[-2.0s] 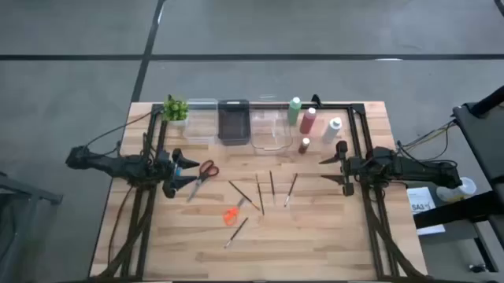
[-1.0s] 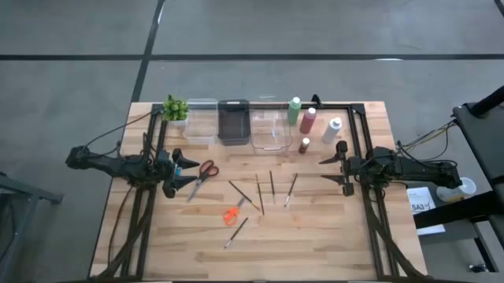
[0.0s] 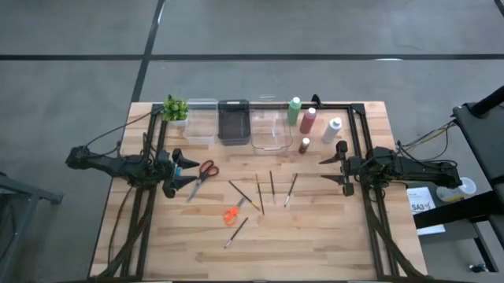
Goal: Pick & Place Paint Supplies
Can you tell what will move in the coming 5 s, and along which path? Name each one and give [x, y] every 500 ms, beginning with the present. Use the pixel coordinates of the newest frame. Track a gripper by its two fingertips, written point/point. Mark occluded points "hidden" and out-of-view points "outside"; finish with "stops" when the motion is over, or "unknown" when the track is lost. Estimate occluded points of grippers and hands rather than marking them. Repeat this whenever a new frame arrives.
robot's right gripper: [320, 175]/[319, 164] [320, 175]/[319, 164] [320, 175]/[319, 164] [321, 175]/[319, 164] [319, 159]/[319, 153] [315, 150]/[320, 144] [308, 144]/[315, 137] [304, 143]/[312, 134] [302, 145]/[311, 136] [300, 146]/[309, 137] [301, 145]/[307, 139]

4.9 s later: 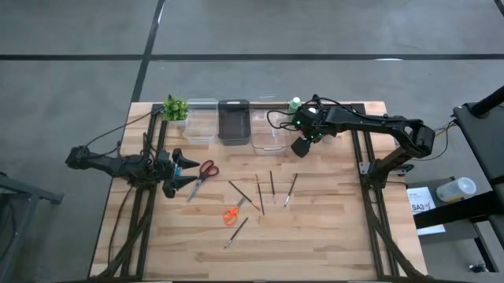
small brown paint bottle: hidden hidden hidden [298, 136] hidden hidden hidden [261, 114] stops
robot's right gripper: [300, 144]/[307, 137] [303, 144]/[306, 140] [303, 144]/[306, 141] [297, 130]/[299, 126] [270, 110]/[273, 107] [261, 107]/[264, 104] [259, 109]/[262, 106] [259, 111]/[262, 107] [260, 113]/[264, 108] [259, 113]/[264, 107] [270, 100]/[276, 93]

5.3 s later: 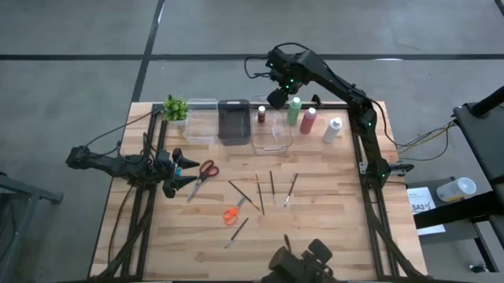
green paint bottle: [294, 111] [294, 111] [294, 111] [294, 111] [294, 111] [296, 111] [296, 103] [290, 90] [282, 99] [278, 106] [278, 107]
robot's right gripper: [282, 98]/[288, 92] [293, 99]/[301, 90] [293, 102]/[301, 95] [291, 105]/[299, 98] [292, 104]/[298, 99] [294, 103]/[298, 100] [296, 95]/[299, 92] [290, 81]/[294, 78] [281, 94]/[284, 90] [275, 99]/[278, 95] [273, 102]/[278, 97]

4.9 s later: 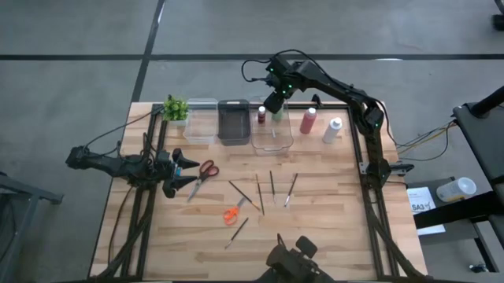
red paint bottle: [308, 121] [308, 121] [308, 121] [308, 121] [308, 121] [308, 121] [308, 121] [310, 121] [305, 108] [290, 106] [274, 117]
robot's right gripper: [274, 101]/[278, 97] [273, 101]/[280, 93] [290, 96]/[299, 88] [307, 108]/[316, 101] [308, 112]/[318, 106] [306, 113]/[315, 107] [307, 113]/[312, 110] [308, 113]/[312, 111] [308, 95]/[312, 92] [292, 98]/[295, 94] [273, 109]/[275, 105]

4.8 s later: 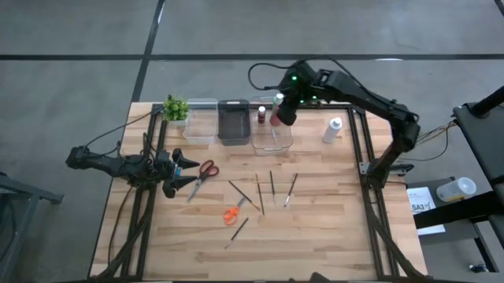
red paint bottle: [279, 113] [268, 123] [266, 126] stops
robot's right gripper: [280, 106]/[282, 102] [267, 115]/[269, 110] [262, 120]/[264, 115] [260, 120]/[264, 112] [275, 105]/[280, 96] [312, 105]/[321, 99] [333, 120]/[344, 117] [332, 123]/[343, 121] [331, 124]/[341, 121] stops

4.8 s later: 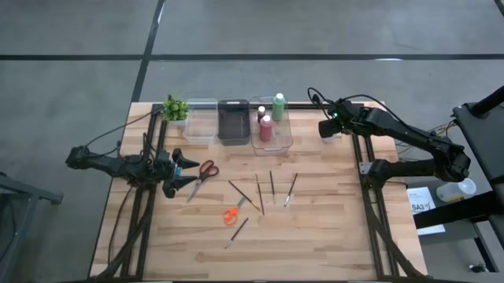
white paint bottle: [332, 130] [330, 117] [321, 106] [298, 99] [284, 110] [280, 119] [280, 124] stops
robot's right gripper: [334, 124]/[338, 123] [333, 122]/[338, 121] [325, 95]/[329, 93] [298, 94]/[301, 90] [284, 102]/[287, 99] [280, 112]/[283, 109] [280, 118]/[282, 115] [279, 116]/[284, 112] [287, 112]/[293, 102] [292, 131]/[292, 118] [287, 145]/[288, 138]

